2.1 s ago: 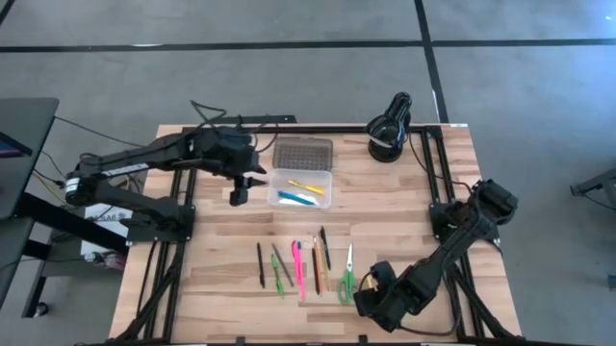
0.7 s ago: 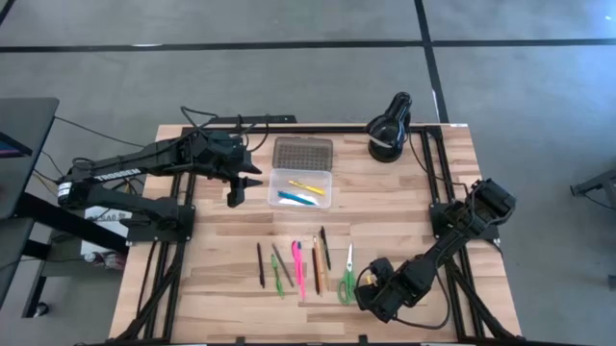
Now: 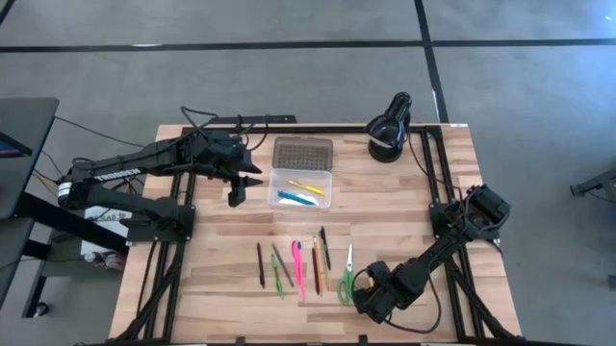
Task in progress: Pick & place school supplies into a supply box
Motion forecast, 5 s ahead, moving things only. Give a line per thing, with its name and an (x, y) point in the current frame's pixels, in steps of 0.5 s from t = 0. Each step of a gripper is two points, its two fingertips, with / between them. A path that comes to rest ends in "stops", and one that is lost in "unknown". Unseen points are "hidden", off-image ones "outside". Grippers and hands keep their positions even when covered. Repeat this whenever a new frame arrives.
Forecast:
robot's left gripper: (262, 173)/(263, 181) (261, 174)/(262, 182) (261, 173)/(262, 181) (261, 173)/(262, 181) (258, 175)/(259, 183) (256, 173)/(258, 181) (255, 171)/(257, 179) (254, 170)/(257, 177) (250, 173)/(253, 181) (246, 178)/(249, 186) (246, 178)/(249, 186)
robot's right gripper: (379, 302)/(384, 300) (382, 298)/(384, 297) (382, 295)/(384, 295) (382, 295)/(384, 295) (382, 295)/(383, 294) (382, 295)/(383, 294) (383, 291)/(384, 291) (382, 286)/(383, 285) (360, 248)/(361, 247) (326, 195)/(327, 194) (312, 173)/(312, 172)

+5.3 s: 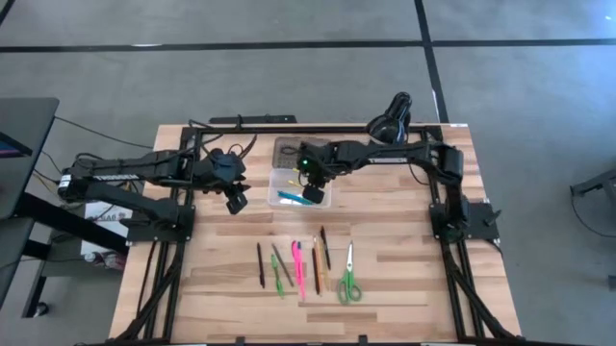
robot's left gripper: (246, 180)/(250, 187) (246, 184)/(250, 191) (247, 196)/(251, 203) (253, 226)/(258, 230) (256, 248)/(263, 250) (258, 260)/(265, 262) (254, 264)/(262, 266) (255, 262)/(262, 264) (256, 267)/(264, 269) (251, 267)/(258, 270) (250, 265)/(256, 270)
robot's right gripper: (311, 181)/(311, 180) (308, 186)/(309, 183) (306, 190)/(310, 182) (335, 190)/(339, 182) (358, 191)/(362, 183) (372, 194)/(376, 185) (380, 196)/(383, 187) stops

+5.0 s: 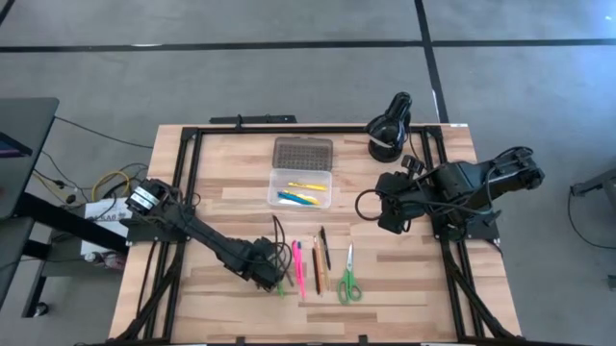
robot's left gripper: (250, 265)/(256, 270) (251, 266)/(252, 267) (253, 261)/(254, 262) (252, 246)/(253, 247) (266, 211)/(267, 211) (284, 183)/(284, 184) (293, 180)/(293, 181) (294, 182)/(295, 186) (300, 180)/(300, 190) (282, 181)/(281, 191) (256, 174)/(255, 185)
robot's right gripper: (382, 195)/(385, 187) (382, 196)/(385, 187) (382, 196)/(385, 187) (381, 195)/(385, 187) (380, 195)/(384, 187) (374, 196)/(380, 189) (371, 192)/(377, 185) (371, 193)/(377, 186) (365, 216)/(371, 211) (351, 264)/(358, 260) (340, 301)/(347, 299)

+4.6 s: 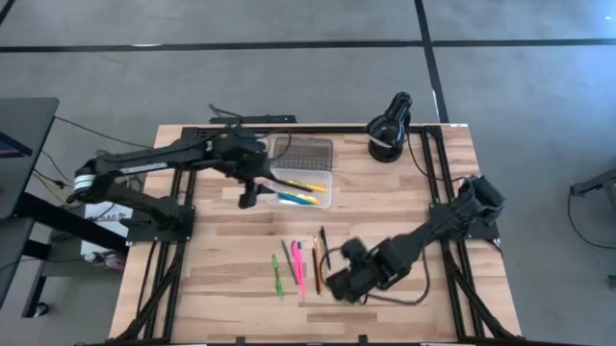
green-handled scissors: hidden (349, 277) (349, 277) (350, 277) (350, 278) (350, 278) (349, 276) (351, 273) (341, 255) (329, 235) (316, 214)
robot's left gripper: (276, 181)/(275, 191) (254, 173)/(253, 184) (251, 173)/(251, 184) (251, 174)/(251, 185) (251, 174)/(250, 185) (250, 175)/(250, 186) (250, 175)/(250, 186) (250, 174)/(250, 186) (250, 174)/(250, 186) (249, 175)/(249, 187) (246, 178)/(246, 189)
robot's right gripper: (346, 279)/(353, 276) (340, 301)/(347, 299) (340, 296)/(348, 294) (346, 294)/(353, 292) (345, 298)/(355, 295) (348, 299)/(354, 298) (350, 297)/(354, 296) (352, 293)/(356, 292) (350, 292)/(354, 290) (344, 278)/(347, 275) (331, 237)/(333, 234)

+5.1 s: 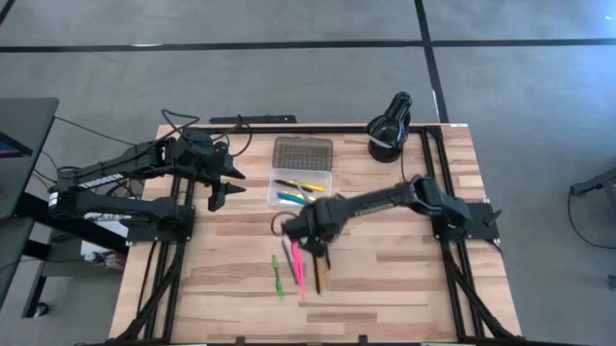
green-handled scissors: (314, 210) (308, 193) (302, 176) (302, 179) (302, 182) (303, 184) stops
robot's left gripper: (245, 179)/(245, 189) (244, 175)/(246, 185) (245, 171)/(248, 181) (246, 169)/(249, 178) (247, 169)/(251, 178) (248, 172)/(251, 181) (250, 189)/(251, 199) (258, 230)/(254, 242) (271, 264)/(263, 272) (282, 271)/(274, 277) (280, 271)/(272, 277)
robot's right gripper: (329, 228)/(331, 224) (326, 196)/(326, 193) (321, 189)/(321, 185) (323, 195)/(323, 191) (321, 195)/(322, 190) (321, 196)/(323, 189) (318, 191)/(322, 183) (338, 205)/(342, 197) (355, 225)/(360, 218) (373, 256)/(380, 250) (385, 274)/(393, 270)

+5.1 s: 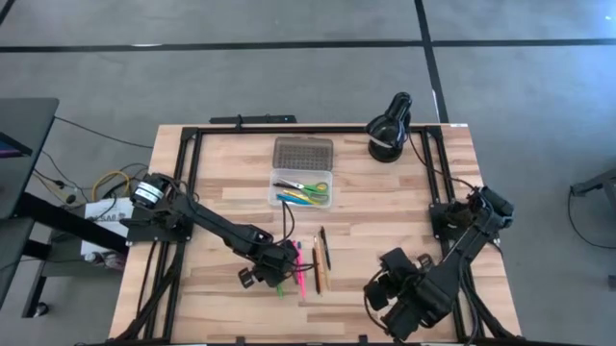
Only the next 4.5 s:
green pen: (277, 277) (276, 273) (272, 263) hidden hidden (272, 255) hidden hidden hidden (285, 185)
robot's left gripper: (276, 272)/(269, 277) (271, 269)/(268, 271) (261, 264)/(261, 265) (258, 258)/(257, 260) (261, 258)/(260, 262) (267, 256)/(265, 262) (268, 256)/(267, 260) (265, 253)/(265, 254) (256, 235)/(256, 236) (278, 203)/(279, 204)
robot's right gripper: (386, 275)/(393, 270) (383, 271)/(390, 267) (375, 260)/(382, 255) (367, 246)/(374, 241) (365, 242)/(372, 236) stops

